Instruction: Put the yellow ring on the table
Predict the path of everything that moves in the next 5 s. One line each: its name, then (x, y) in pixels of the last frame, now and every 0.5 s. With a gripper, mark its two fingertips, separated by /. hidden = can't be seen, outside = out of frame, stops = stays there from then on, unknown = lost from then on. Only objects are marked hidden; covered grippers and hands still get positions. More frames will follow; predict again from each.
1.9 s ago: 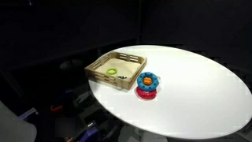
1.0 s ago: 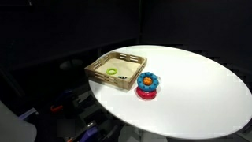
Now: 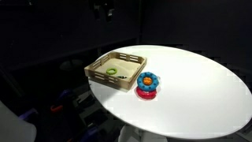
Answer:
gripper: (109, 22)/(98, 20) (110, 35)/(100, 33) (110, 35)/(100, 33) (112, 46)/(103, 42) (115, 57)/(106, 52) (116, 62)/(107, 58) (117, 69)/(108, 64) (117, 73)/(108, 68) stops

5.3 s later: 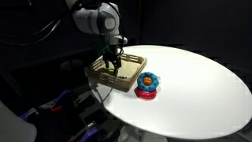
yellow-green ring: (111, 71) (112, 71) (114, 69) (121, 65) (131, 65) (140, 68) (145, 70) (147, 73) (149, 75) stops
gripper: (116, 73)/(108, 68) (115, 74)/(109, 70) (117, 71)/(111, 68) (124, 67)/(118, 63) (134, 67)/(128, 64) (143, 71)/(137, 67) (148, 75)/(143, 70) (148, 74)/(142, 70) (145, 70)/(139, 66) (139, 61)/(130, 57) (135, 49)/(124, 46)

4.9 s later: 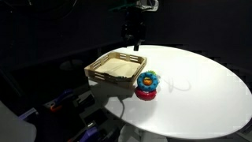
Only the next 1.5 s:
gripper: (135, 51)/(125, 48) (131, 38)/(119, 35) (128, 21)/(115, 20) (126, 10)/(113, 10)

